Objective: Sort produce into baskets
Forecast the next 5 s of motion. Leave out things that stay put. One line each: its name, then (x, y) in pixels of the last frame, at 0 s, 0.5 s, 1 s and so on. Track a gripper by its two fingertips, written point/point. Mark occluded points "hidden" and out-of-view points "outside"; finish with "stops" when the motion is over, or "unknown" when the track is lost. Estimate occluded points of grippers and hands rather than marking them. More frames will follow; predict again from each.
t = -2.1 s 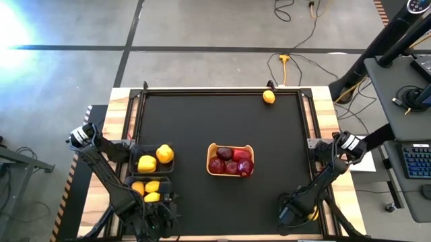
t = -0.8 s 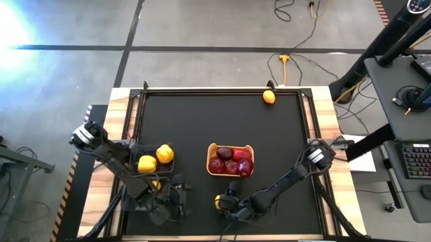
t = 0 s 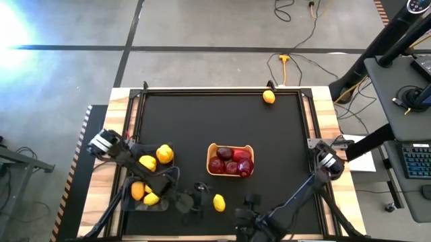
yellow lemon: (219, 202) (219, 203) hidden hidden hidden hidden (165, 203) (163, 191) (164, 190) (164, 190) hidden
left gripper: (204, 214)/(211, 188) (215, 211)/(221, 195) (215, 209)/(222, 197) (213, 207)/(219, 196) (198, 209)/(203, 197) (180, 211)/(184, 199) (164, 209)/(168, 198) (158, 195)/(167, 188) (165, 197)/(173, 187) (191, 211)/(192, 186) (198, 210)/(200, 186)
right gripper: (235, 227)/(236, 211) (237, 227)/(238, 211) (238, 227)/(239, 211) (240, 227)/(240, 211) (238, 226)/(239, 210) (236, 225)/(238, 208) (234, 223)/(236, 206) (234, 211)/(237, 195) (243, 167)/(250, 153) (259, 103)/(276, 101) (258, 101)/(272, 102)

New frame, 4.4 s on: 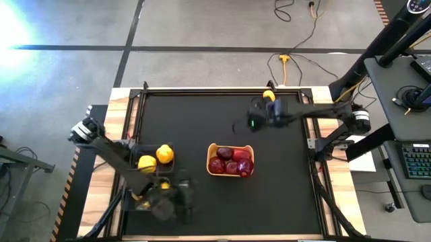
orange-yellow mango: (269, 97) (266, 98) (264, 100) (259, 111) (243, 162) (230, 199) (226, 204) (222, 209) (231, 211) (237, 209) (232, 212)
left gripper: (190, 212)/(191, 186) (197, 210)/(199, 186) (203, 208)/(206, 186) (202, 208)/(204, 188) (178, 218)/(171, 196) (185, 232)/(186, 205) (199, 228)/(200, 204) (213, 224)/(213, 202) (224, 226)/(224, 206) (220, 228)/(221, 204) (225, 225)/(225, 203)
right gripper: (259, 103)/(277, 100) (258, 101)/(273, 102) (257, 99)/(270, 104) (254, 111)/(263, 113) (242, 171)/(244, 154) (229, 207)/(232, 192) (226, 212)/(230, 197) (223, 216)/(227, 202) (230, 218)/(234, 204) stops

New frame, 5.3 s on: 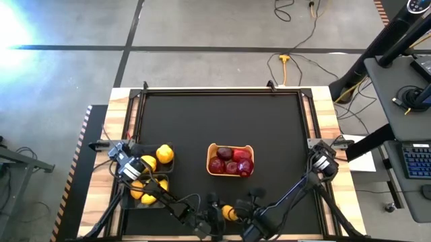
orange-yellow mango: (230, 213) (218, 208) hidden hidden hidden (153, 199) stops
left gripper: (228, 222)/(228, 205) (214, 216)/(217, 201) (185, 210)/(182, 197) (156, 204)/(147, 194) (160, 202)/(145, 193) (180, 192)/(181, 173) (172, 169)/(172, 156) (167, 148)/(166, 142) (169, 143)/(169, 140) (171, 142)/(171, 140) (173, 146)/(173, 144)
right gripper: (232, 220)/(236, 206) (241, 215)/(241, 201) (240, 216)/(241, 201) (238, 216)/(242, 202) (233, 222)/(236, 206) (199, 205)/(199, 195) (218, 175)/(218, 169) (240, 150)/(240, 147) (264, 148)/(264, 147) (269, 148)/(269, 147) (272, 146)/(272, 145)

